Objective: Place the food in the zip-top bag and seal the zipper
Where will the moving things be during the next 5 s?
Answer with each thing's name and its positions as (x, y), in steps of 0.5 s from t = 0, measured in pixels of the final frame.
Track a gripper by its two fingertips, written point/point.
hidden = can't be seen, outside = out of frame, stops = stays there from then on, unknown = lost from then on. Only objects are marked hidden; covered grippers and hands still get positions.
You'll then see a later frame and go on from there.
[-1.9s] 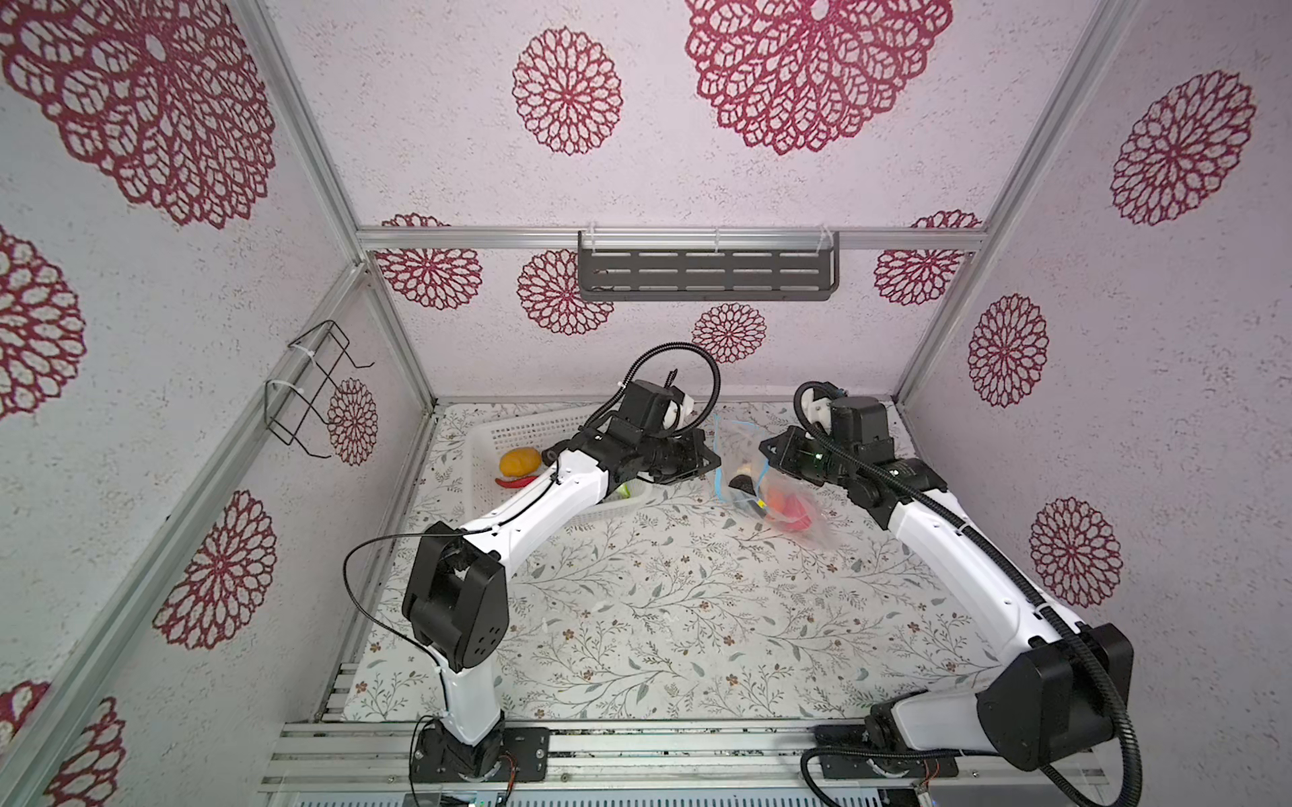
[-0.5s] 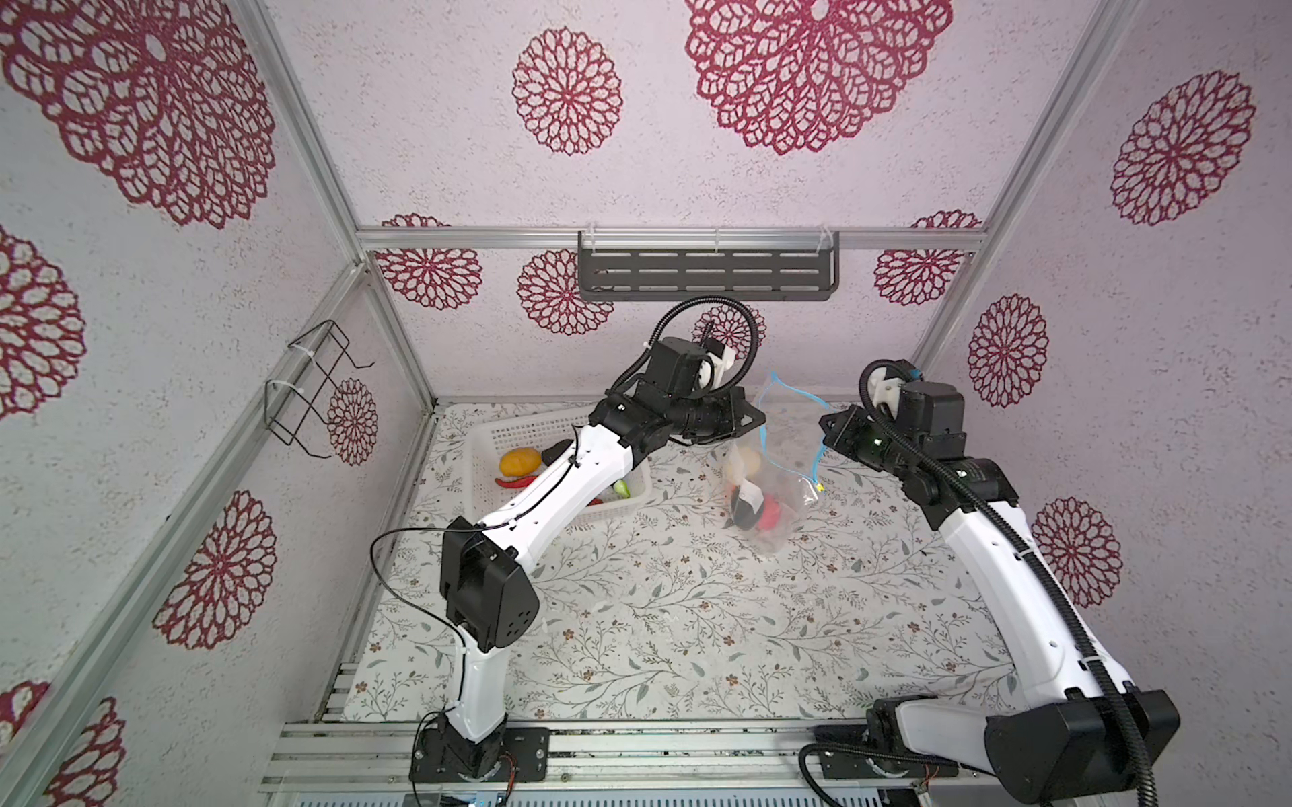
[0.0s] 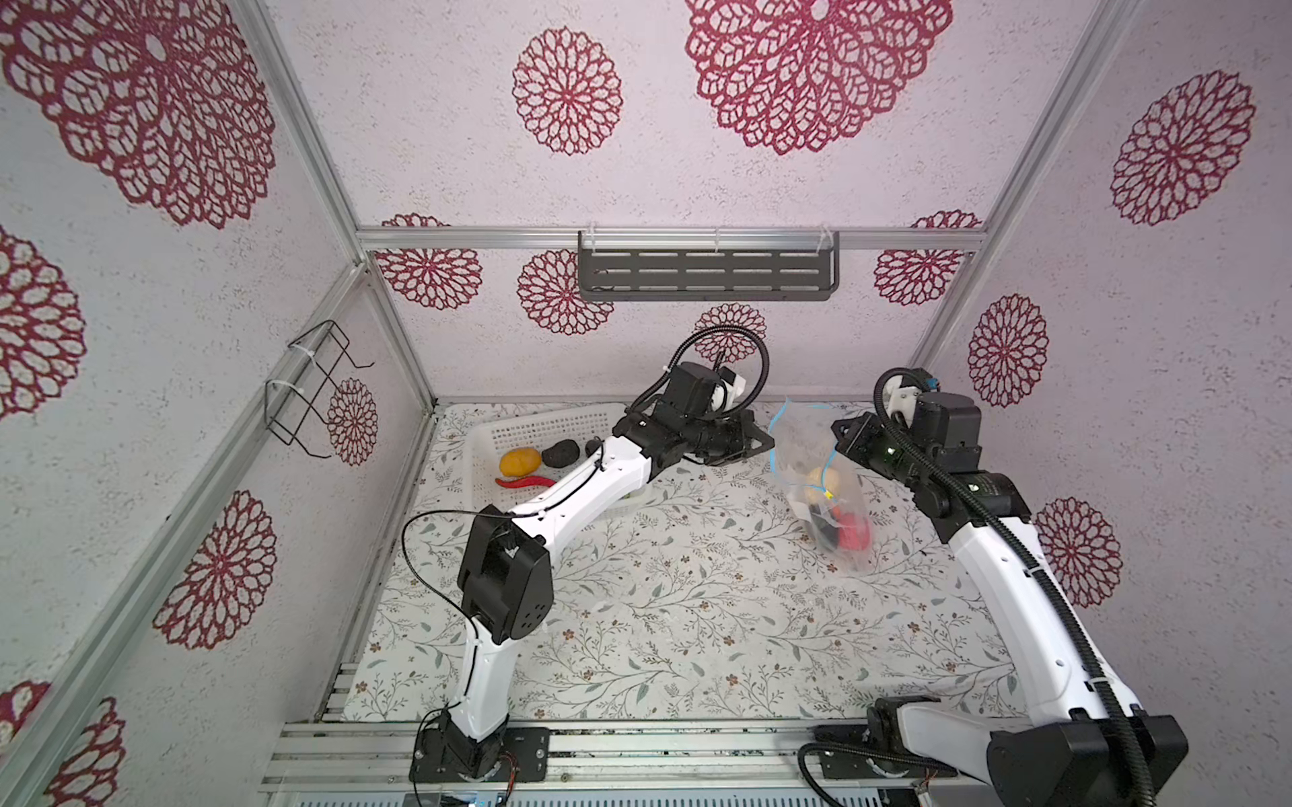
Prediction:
clear zip-top bag: (820, 480) (797, 500) (785, 500) (779, 502) (777, 502) (765, 509) stops
pink-red fruit: (854, 535) (846, 537) (842, 537) (840, 537) (838, 537) (830, 540) stops
beige potato: (816, 486) (797, 494) (793, 498) (791, 502) (789, 502) (783, 509) stops
dark oval food piece: (826, 529) (808, 539) (803, 537) (801, 537) (799, 537) (791, 538) stops
robot's left gripper: (771, 444)/(772, 443) (724, 471)/(731, 467) (687, 464)/(707, 455) (608, 456)/(634, 443) (591, 471)/(617, 459) (589, 462)/(613, 449) (582, 454)/(603, 443) (585, 453)/(603, 444) (585, 454)/(602, 445) (586, 453)/(600, 445) (583, 438)/(597, 430)
robot's right gripper: (833, 426)/(834, 426) (770, 448)/(771, 448) (751, 454)/(751, 455) (741, 460)/(742, 460) (736, 461)/(736, 461) (712, 474)/(713, 475) stops

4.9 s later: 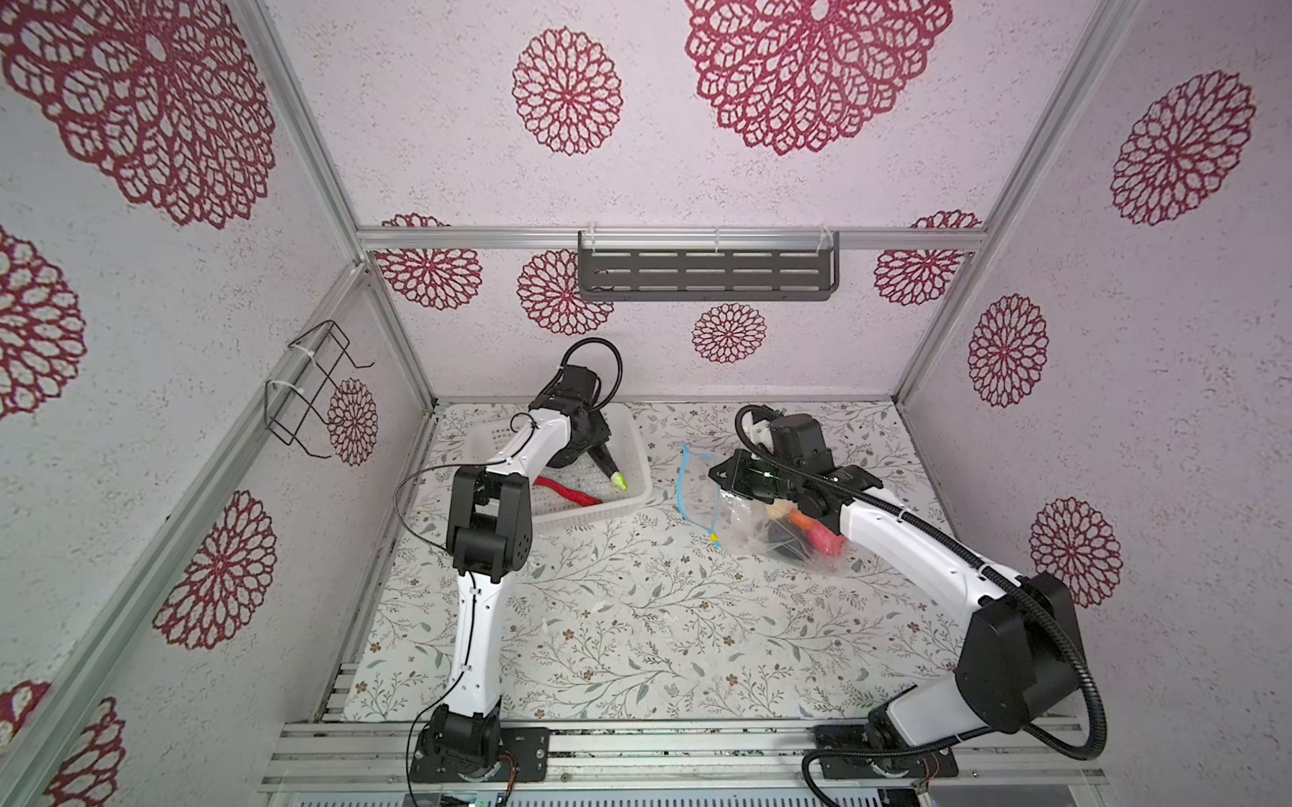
dark eggplant with green stem: (606, 464) (606, 450) (638, 442) (664, 464) (673, 473) (679, 482) (683, 490) (685, 494) (702, 503) (725, 513) (727, 514)
robot's left gripper: (584, 444)/(598, 436) (583, 426)/(598, 417) (611, 412)/(627, 403) (638, 431)/(655, 423) (646, 439)/(662, 431) (654, 446)/(671, 439) (657, 453)/(675, 447) (660, 457)/(677, 450) (659, 459)/(682, 451) (658, 459)/(682, 451) (640, 459)/(667, 451)

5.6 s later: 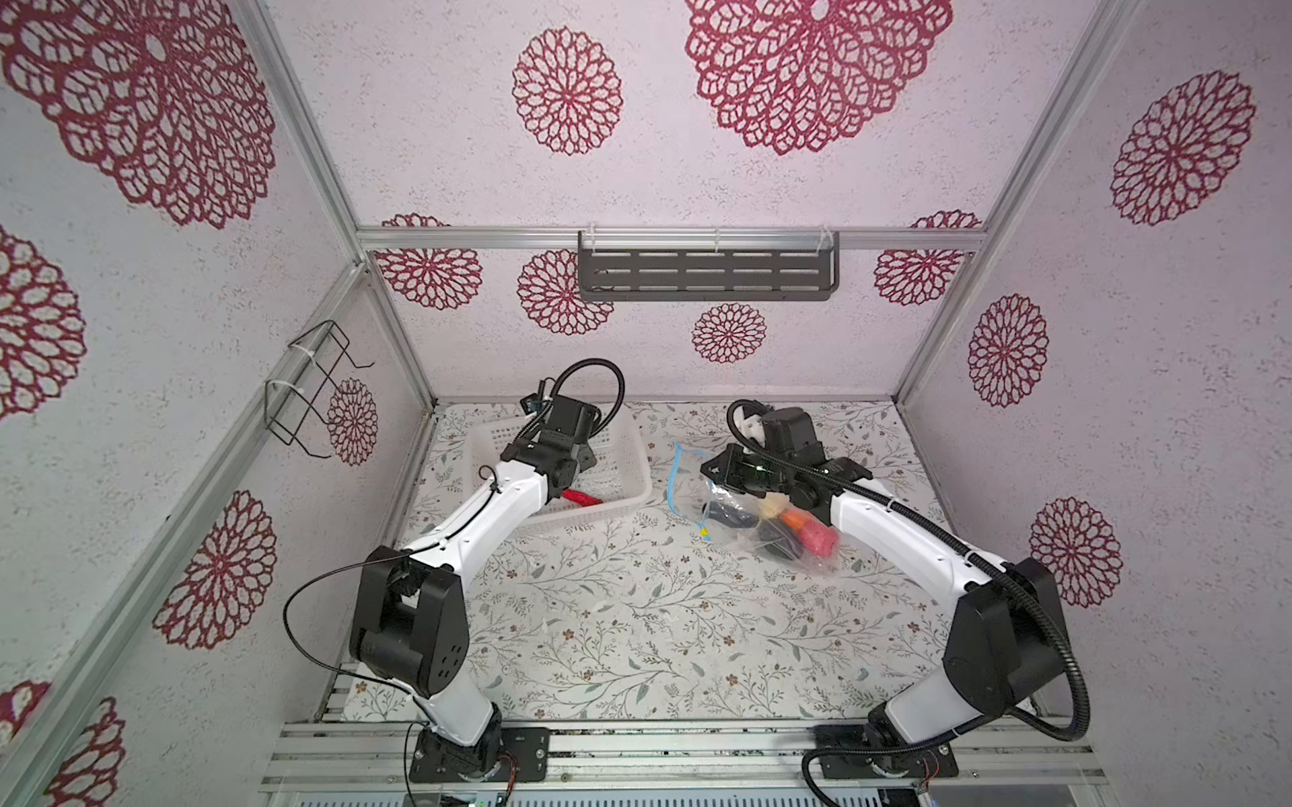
robot's left gripper: (550, 462)/(573, 450) (521, 482)/(536, 470) (523, 486)/(540, 472) (531, 495)/(545, 483) (533, 494)/(541, 486) (528, 483)/(535, 477) (529, 483)/(546, 469) (535, 492)/(549, 480) (537, 488)/(544, 482) (534, 472)/(541, 466) (538, 443)/(545, 437)

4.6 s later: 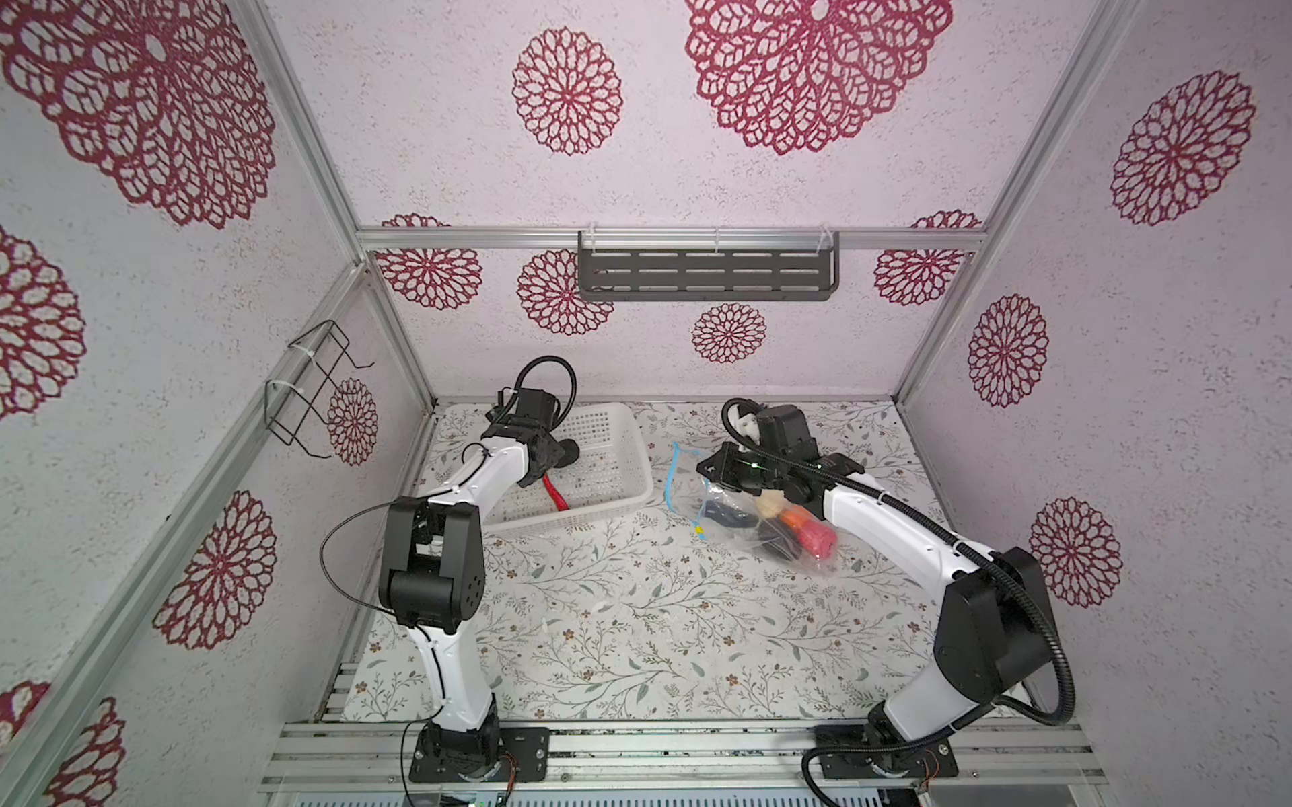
red chili pepper: (541, 472) (541, 496) (543, 496) (545, 498) (545, 498) (551, 487) (571, 462) (604, 444) (633, 448) (649, 457) (656, 461)
robot's left gripper: (534, 466)/(540, 460) (536, 446)/(547, 437) (537, 499)/(562, 479) (553, 503)/(568, 490) (556, 497)/(559, 494) (553, 486)/(556, 484) (563, 452)/(566, 450) (614, 443)/(617, 441) (648, 439)/(651, 437) (654, 447)/(657, 445) (665, 449)/(670, 447)

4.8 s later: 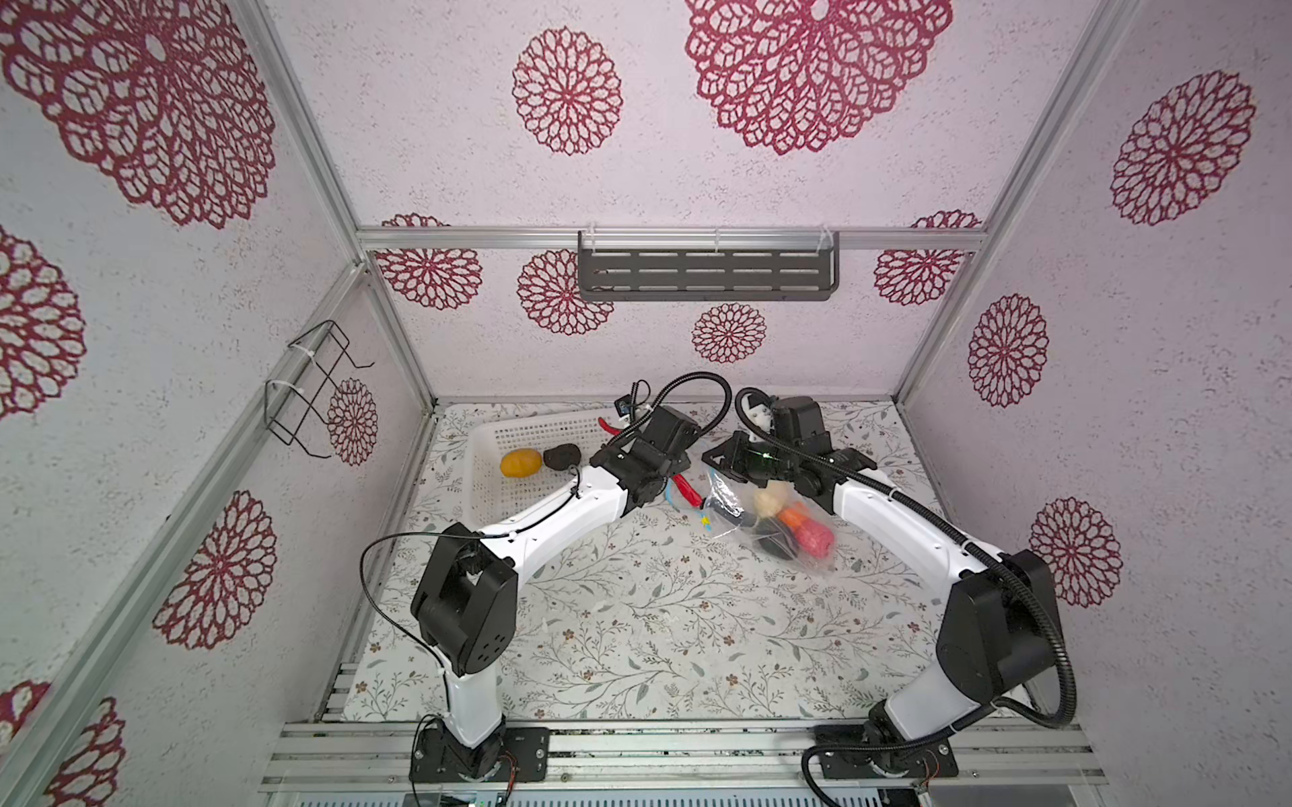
red chili pepper: (654, 462) (659, 460) (662, 458) hidden (611, 480) (610, 480) (610, 480) (610, 480) (609, 481) (609, 482) (631, 484)
robot's left gripper: (658, 452)/(662, 450) (674, 451)/(681, 448) (680, 458)/(692, 453) (675, 461)/(691, 455) (605, 459)/(630, 449) (599, 477)/(635, 467) (605, 501)/(638, 488) (611, 506)/(635, 497) (619, 506)/(628, 503) (615, 506)/(620, 504) (603, 482)/(607, 481)

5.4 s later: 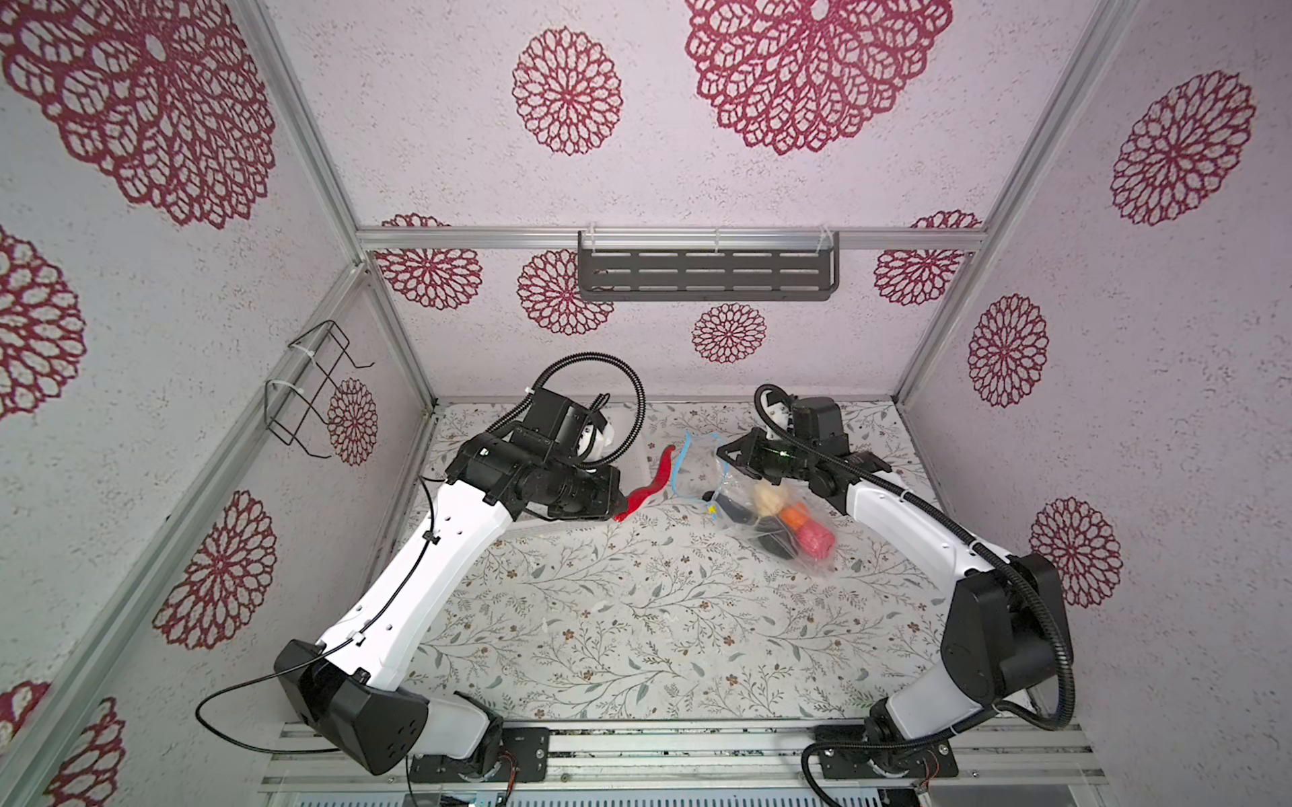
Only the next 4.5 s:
red chili pepper: (648, 486) (666, 480) (682, 471) (693, 471) (693, 487) (691, 492) (692, 501) stops
robot's left gripper: (623, 507)/(627, 507) (637, 515)/(641, 515) (657, 484)/(660, 484) (674, 472)/(677, 473) (671, 488)/(675, 488) (669, 488)/(675, 489) (678, 487)/(686, 487) (648, 481)/(670, 480) (667, 483)/(683, 480) (675, 485)/(676, 484)

